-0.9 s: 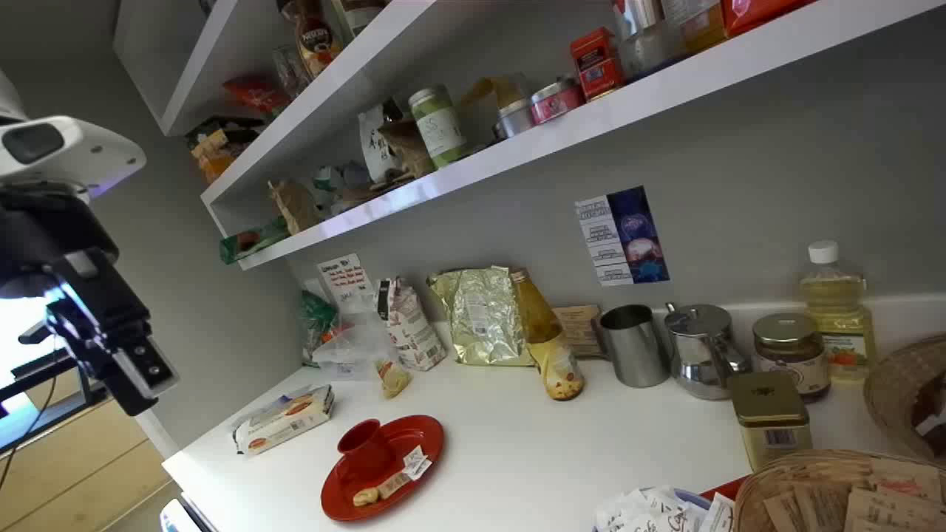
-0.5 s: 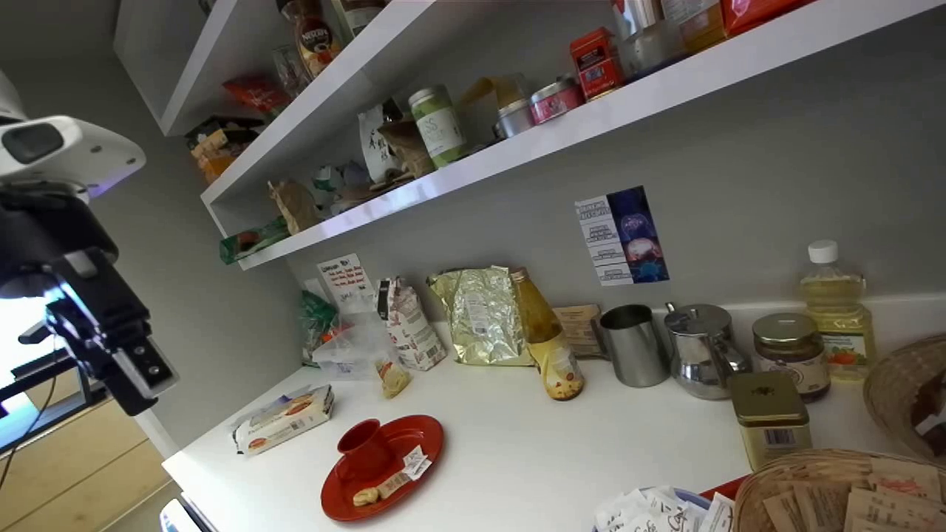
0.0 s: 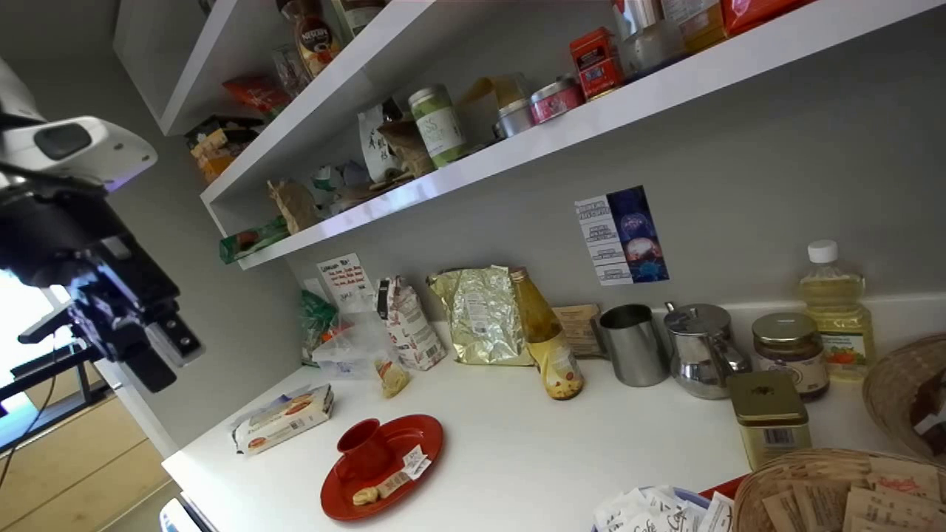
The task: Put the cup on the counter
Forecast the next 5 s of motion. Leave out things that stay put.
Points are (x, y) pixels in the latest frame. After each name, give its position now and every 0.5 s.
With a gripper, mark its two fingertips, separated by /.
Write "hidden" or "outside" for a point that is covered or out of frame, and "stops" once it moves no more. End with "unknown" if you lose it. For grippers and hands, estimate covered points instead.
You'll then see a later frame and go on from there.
gripper: (194, 358)/(169, 386) (248, 285)/(215, 316) (285, 308)/(246, 328) (316, 337)/(276, 353) (314, 377)/(274, 392) (334, 396)/(295, 410) (363, 370)/(327, 383) (376, 411)/(339, 422) (380, 420)/(344, 430) (386, 424)/(351, 433) (391, 440)/(356, 448)

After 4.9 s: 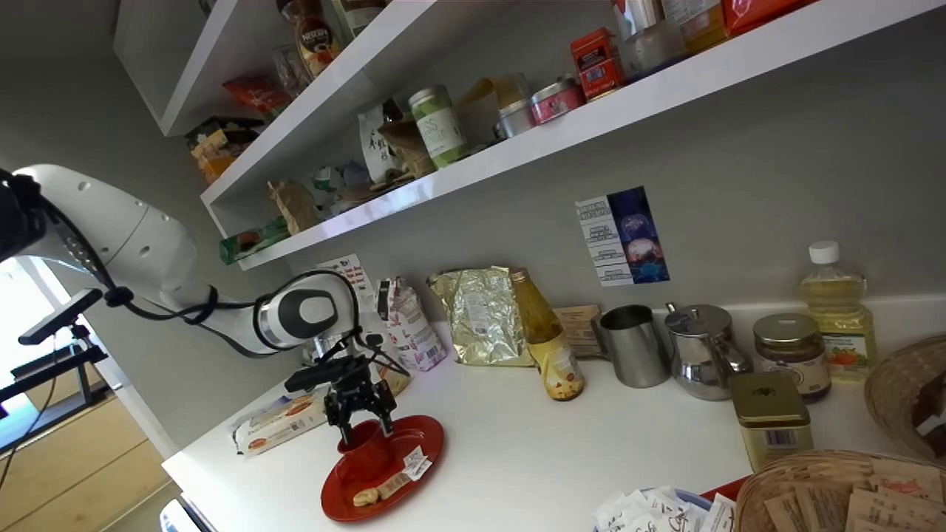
red cup: (365, 449) (365, 449) (363, 443) (361, 437) (363, 442) (367, 456) (371, 470) (369, 487) (375, 502) (384, 510) (389, 518)
gripper: (389, 437)/(354, 445) (391, 451)/(366, 456) (384, 456)/(380, 456) (383, 453)/(380, 453) (379, 402)/(376, 403) (384, 418)/(381, 418) (392, 473)/(389, 472) (388, 486)/(385, 485) (395, 512)/(392, 511) (406, 513)/(403, 512) (409, 528)/(406, 527)

